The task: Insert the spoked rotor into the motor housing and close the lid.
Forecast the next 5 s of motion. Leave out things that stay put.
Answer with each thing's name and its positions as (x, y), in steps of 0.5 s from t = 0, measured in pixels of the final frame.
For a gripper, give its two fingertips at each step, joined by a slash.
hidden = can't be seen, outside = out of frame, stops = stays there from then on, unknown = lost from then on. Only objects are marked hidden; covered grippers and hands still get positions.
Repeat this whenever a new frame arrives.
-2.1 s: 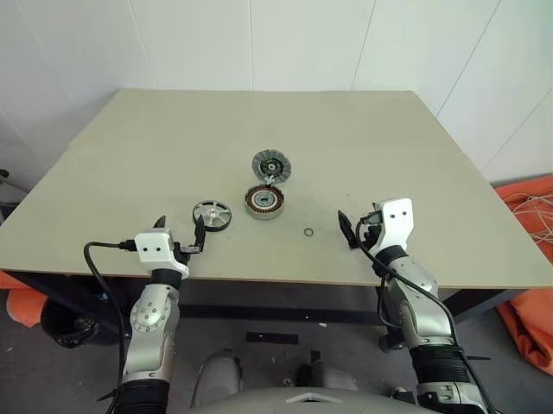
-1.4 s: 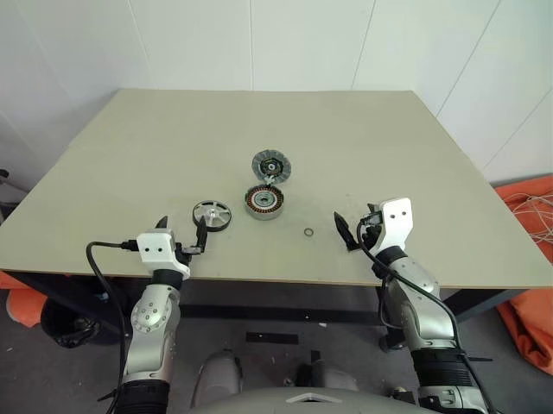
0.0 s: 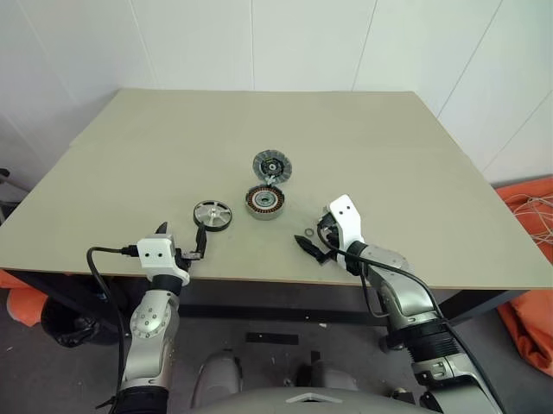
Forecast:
right gripper: (295, 235)/(322, 216) (306, 229)/(309, 225) (303, 230)/(311, 223) (297, 234)/(312, 221) (294, 236)/(313, 220) (295, 236)/(310, 223) (290, 229)/(297, 223) (263, 210)/(268, 205) (258, 203)/(263, 198) stops

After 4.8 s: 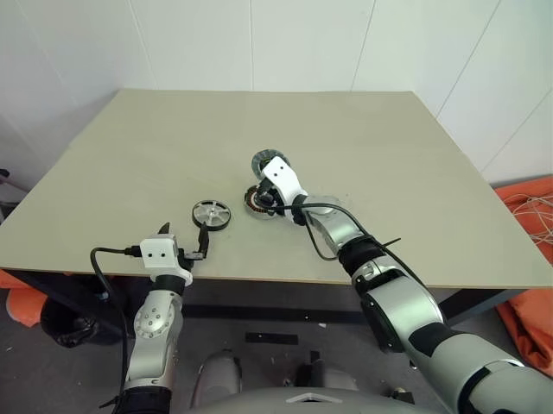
right gripper: (257, 200)/(262, 195) (256, 200)/(261, 195) (255, 199)/(261, 194) (257, 198)/(262, 193) (257, 198)/(263, 193) (255, 197)/(261, 191) (258, 196)/(263, 191) (259, 196)/(264, 192) (257, 197)/(262, 192) (266, 191)/(269, 188) (279, 188)/(281, 185)

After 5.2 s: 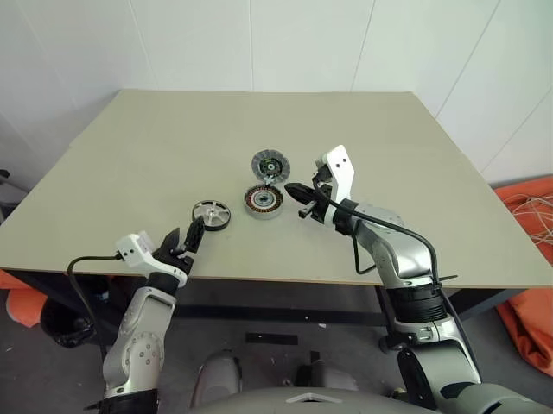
spoked rotor: (212, 216) (212, 216) (213, 214) (214, 212) (219, 210) (237, 204) (253, 200) (266, 198) (267, 191) (267, 192) (268, 196)
left gripper: (179, 228)/(201, 216) (194, 218)/(200, 205) (200, 217)/(204, 208) (206, 216)/(207, 212) (209, 214)/(211, 210) (227, 208)/(228, 204) (242, 204)/(244, 201) (254, 203)/(256, 200) (254, 196)/(255, 192) (255, 196)/(257, 189) (255, 198)/(259, 183)
right gripper: (284, 187)/(286, 185) (287, 185)/(289, 182) (287, 181)/(289, 178) (288, 180)/(289, 178) (290, 187)/(292, 184) (292, 203)/(294, 201) stops

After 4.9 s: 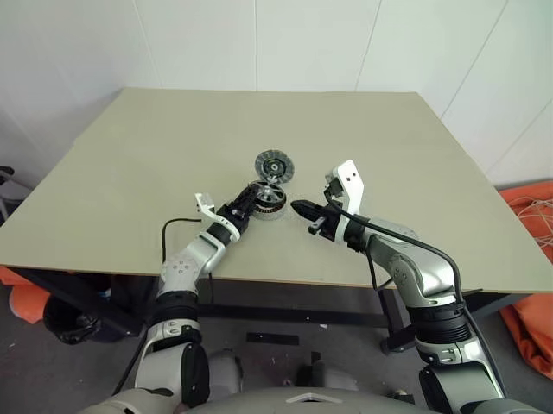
spoked rotor: (267, 196) (270, 196) (266, 199) (266, 201) (264, 203) (264, 203) (260, 203) stops
round motor housing: (267, 202) (270, 202) (266, 205) (266, 205) (264, 205) (264, 205) (260, 205) stops
left gripper: (254, 198)/(257, 184) (257, 196)/(263, 179) (254, 200)/(260, 184) (255, 202)/(261, 187) (239, 203)/(245, 189) (231, 197)/(239, 198) (222, 200)/(226, 199) (226, 200)/(230, 199) (226, 205)/(230, 204) stops
right gripper: (290, 204)/(292, 202) (290, 204)/(292, 202) (289, 205)/(291, 203) (289, 205)/(291, 203) (289, 205)/(291, 203) (289, 208)/(290, 205) (265, 209)/(267, 206) (256, 204)/(257, 201) (255, 196)/(257, 193) stops

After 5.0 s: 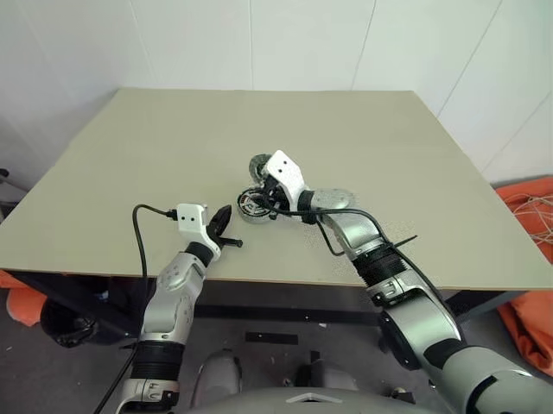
spoked rotor: (257, 203) (257, 203) (257, 203) (257, 203) (257, 203) (257, 203) (258, 203) (278, 204) (290, 205) (299, 208) (295, 211)
round motor housing: (257, 205) (257, 205) (257, 205) (257, 205) (257, 205) (257, 205) (258, 205) (277, 207) (289, 209) (297, 212) (294, 215)
round grey motor lid: (267, 171) (267, 171) (267, 171) (268, 171) (268, 171) (269, 171) (272, 173) (296, 173) (315, 184) (331, 198) (326, 200)
right gripper: (253, 199)/(256, 197) (253, 205)/(255, 198) (252, 211)/(254, 200) (251, 216)/(254, 195) (252, 215)/(254, 196) (252, 212)/(255, 198) (253, 212)/(256, 198) (273, 212)/(276, 199) (282, 216)/(285, 205) (288, 220)/(292, 212) (274, 220)/(277, 214)

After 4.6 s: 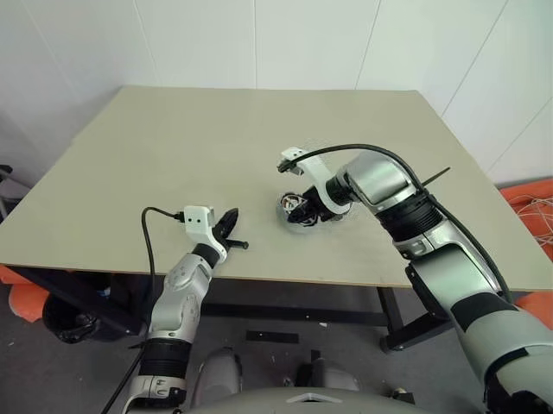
spoked rotor: (299, 209) (294, 212) (289, 216) (285, 218) (285, 218) (285, 218) (285, 218) (285, 218) hidden hidden hidden
round motor housing: (297, 213) (293, 216) (289, 219) stops
round grey motor lid: (331, 199) (325, 200) (319, 200) (314, 201) (314, 201) (312, 201) (303, 203) (288, 209) (285, 215) stops
left gripper: (235, 209)/(239, 208) (235, 208)/(238, 208) (234, 208)/(238, 207) (234, 208)/(237, 207) (229, 207)/(232, 206) (218, 205)/(222, 205) (221, 206)/(225, 205) stops
right gripper: (288, 220)/(292, 213) (270, 220)/(274, 214) (253, 219)/(255, 215) (245, 204)/(247, 201) (286, 152)/(289, 148) (332, 187)/(334, 184) (308, 207)/(310, 204) (290, 210)/(291, 208) (276, 217)/(278, 213) (272, 222)/(280, 210) (268, 225)/(286, 199)

